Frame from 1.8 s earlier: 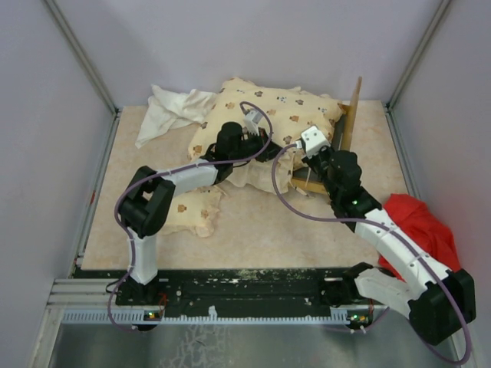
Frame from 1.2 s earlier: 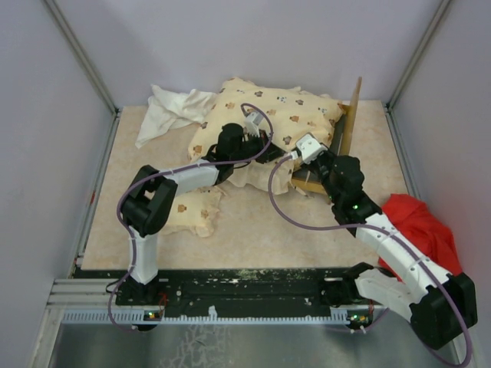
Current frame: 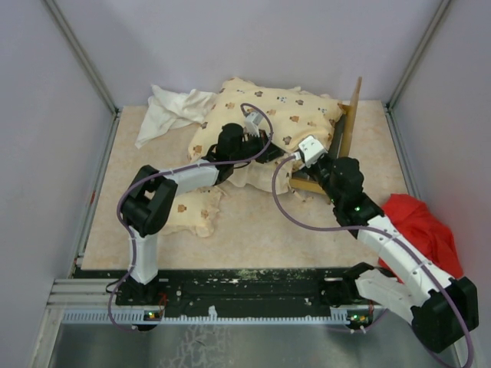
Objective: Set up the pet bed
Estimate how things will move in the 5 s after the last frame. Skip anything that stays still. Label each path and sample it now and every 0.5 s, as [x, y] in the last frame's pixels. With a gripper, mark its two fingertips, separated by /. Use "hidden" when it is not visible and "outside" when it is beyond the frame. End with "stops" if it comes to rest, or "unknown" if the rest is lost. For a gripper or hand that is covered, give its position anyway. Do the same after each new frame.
wooden pet bed frame: [285, 139] [285, 139] [285, 139] [285, 139] [285, 139] [285, 139] [285, 139] [288, 132] [289, 129] stops
robot's left gripper: [283, 151]/[283, 151] [284, 151]/[284, 151] [283, 151]/[283, 151] [282, 150]/[282, 150] [283, 151]/[283, 151] [283, 151]/[283, 151] [283, 151]/[283, 151] [287, 148]/[287, 148] [292, 151]/[292, 151] [297, 153]/[297, 153] [296, 153]/[296, 153]
robot's right gripper: [309, 150]/[309, 150] [307, 164]/[307, 164] [316, 163]/[316, 163] [314, 161]/[323, 159] [330, 157]/[342, 157] [334, 157]/[345, 156] [347, 158]/[360, 159] [356, 143]/[357, 143] [352, 147]/[365, 151] [332, 186]/[340, 190] [322, 183]/[329, 187]

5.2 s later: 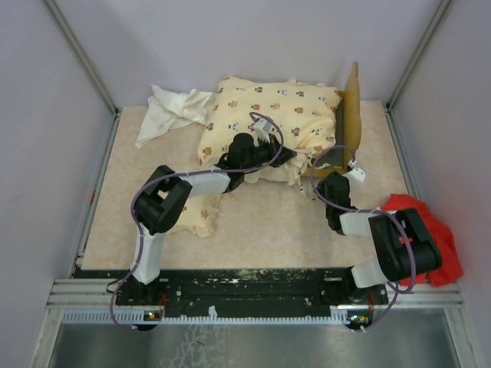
robot's left gripper: [295, 152]/[295, 152] [295, 152]/[295, 152] [295, 152]/[295, 152] [295, 153]/[295, 153] [295, 153]/[295, 153] [295, 152]/[295, 152] [290, 156]/[293, 157] [297, 190]/[300, 194] [303, 205]/[305, 208] [291, 197]/[294, 199] [290, 195]/[293, 198]
robot's right gripper: [320, 183]/[327, 187] [319, 180]/[322, 182] [319, 188]/[319, 188] [330, 193]/[330, 193] [329, 187]/[332, 190] [324, 192]/[328, 195] [326, 186]/[326, 186] [321, 190]/[321, 191] [325, 195]/[325, 195] [318, 203]/[322, 206] [319, 197]/[323, 201]

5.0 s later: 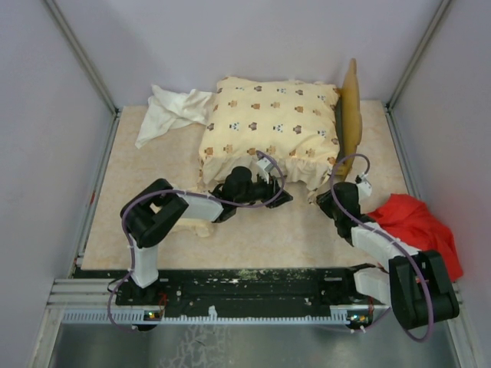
robot's left gripper: [290, 195]/[293, 198] [289, 197]/[292, 199] [289, 196]/[292, 198] [304, 199]/[307, 205] [312, 203]/[315, 210] [315, 201]/[317, 205] [313, 203]/[313, 203] [304, 202]/[304, 202] stops
robot's right gripper: [319, 197]/[323, 201] [316, 195]/[319, 200] [316, 197]/[316, 197] [326, 193]/[326, 193] [317, 199]/[317, 199] [316, 197]/[316, 197] [318, 197]/[322, 200] [329, 197]/[332, 203] [327, 203]/[329, 210] [328, 200]/[328, 204] [339, 198]/[339, 198]

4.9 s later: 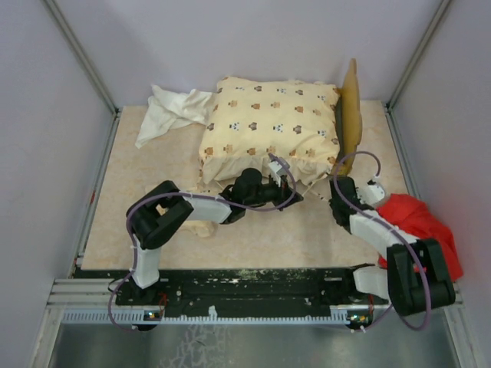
robot's right gripper: [339, 203]/[339, 203] [331, 175]/[331, 175] [335, 174]/[335, 174] [328, 189]/[331, 193] [320, 195]/[321, 201] [319, 197]/[319, 197] [329, 184]/[329, 184] [323, 174]/[323, 174] [326, 174]/[326, 174] stops

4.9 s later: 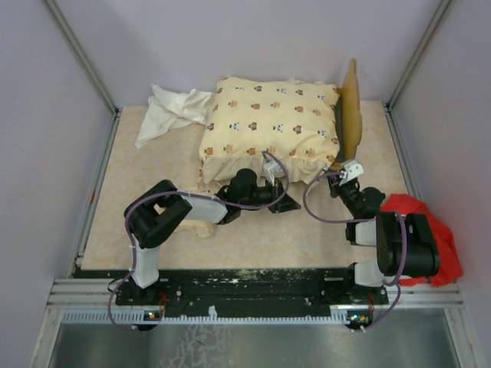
robot's left gripper: [300, 207]/[300, 207] [302, 205]/[302, 205] [306, 198]/[306, 198] [309, 190]/[309, 190] [290, 191]/[290, 191] [292, 206]/[293, 207] [312, 182]/[314, 183] [322, 180]/[323, 181] [320, 179]/[321, 180] [318, 183]/[320, 186] [316, 181]/[318, 186]
robot's right gripper: [326, 169]/[326, 169] [334, 156]/[334, 156] [325, 189]/[325, 189] [327, 189]/[327, 189] [316, 183]/[316, 183] [317, 179]/[317, 179] [320, 177]/[320, 177] stops

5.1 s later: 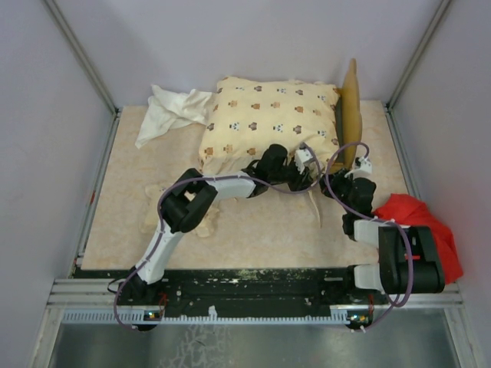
robot's left gripper: [313, 182]/[315, 186] [315, 180]/[317, 185] [315, 179]/[317, 183] [314, 183]/[314, 183] [314, 181]/[314, 181] [313, 181]/[313, 181] [315, 174]/[315, 174] [310, 166]/[310, 166] [313, 159]/[313, 159] [317, 142]/[317, 142] [320, 135]/[320, 135]
robot's right gripper: [319, 176]/[319, 176] [316, 177]/[316, 177] [315, 175]/[315, 175] [315, 178]/[316, 178] [322, 177]/[327, 181] [321, 170]/[325, 175] [321, 179]/[327, 183] [314, 183]/[323, 184] [305, 187]/[313, 185] [327, 187]/[327, 187] [339, 186]/[339, 186]

